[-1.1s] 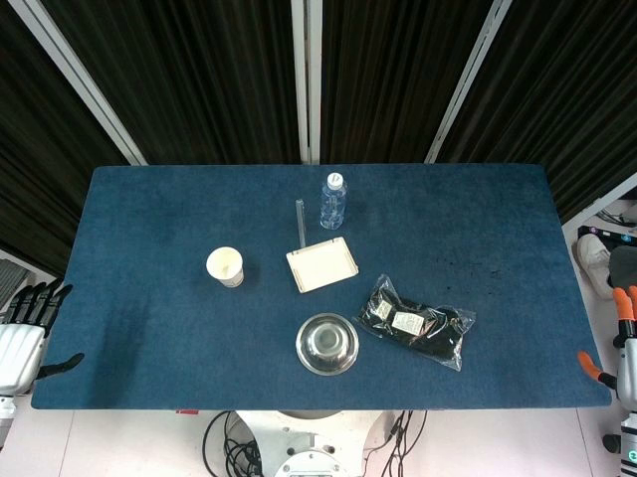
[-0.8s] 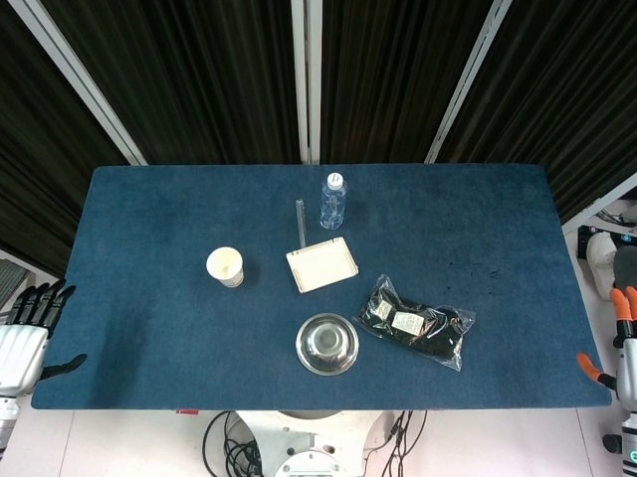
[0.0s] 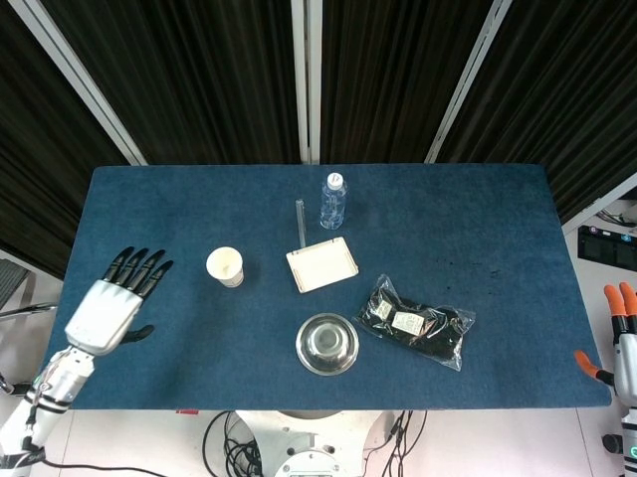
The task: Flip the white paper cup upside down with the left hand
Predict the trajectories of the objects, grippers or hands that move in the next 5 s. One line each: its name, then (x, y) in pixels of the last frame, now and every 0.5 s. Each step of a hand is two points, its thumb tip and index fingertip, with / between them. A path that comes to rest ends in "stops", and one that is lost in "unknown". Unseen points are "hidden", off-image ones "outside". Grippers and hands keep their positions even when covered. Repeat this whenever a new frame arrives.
left robot hand: (153, 328)/(172, 261) (221, 299)/(260, 242) (233, 288)/(268, 240) (230, 284)/(253, 248) (233, 283)/(248, 250) (234, 281)/(240, 247) (230, 279)/(228, 251) (230, 285)/(230, 252) (233, 286)/(236, 244) (241, 296)/(258, 242) (238, 296)/(256, 245)
right robot hand: (576, 352)/(608, 287) (581, 350)/(616, 284) (589, 349)/(627, 283) (586, 351)/(622, 286) (585, 351)/(620, 286) (584, 349)/(618, 285) (582, 348)/(615, 285) (582, 349)/(615, 285) (581, 351)/(614, 286) (580, 352)/(613, 287) (586, 352)/(621, 287)

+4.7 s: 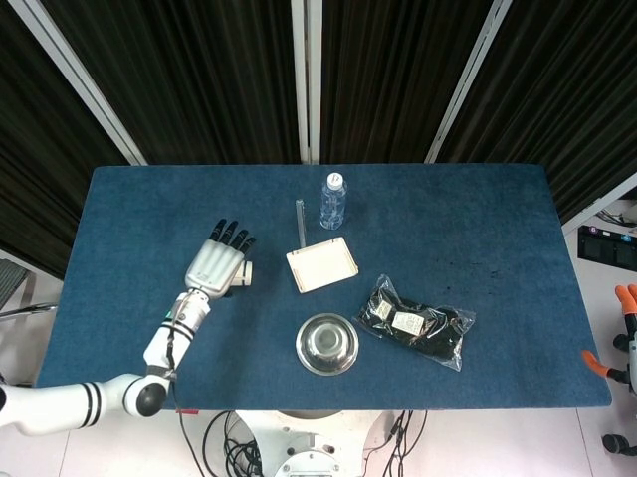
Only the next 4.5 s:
white paper cup: (231, 271) hidden (231, 271) (241, 268) (245, 260) (210, 262) (209, 272) (206, 276) stops
left robot hand: (232, 293)/(255, 238) (242, 298)/(257, 249) (242, 291)/(254, 252) (254, 286)/(261, 247) (257, 272)/(256, 239) (219, 270)/(214, 241) (217, 277)/(211, 250) (219, 282)/(213, 248) (203, 279)/(192, 232) (111, 323)/(99, 260)

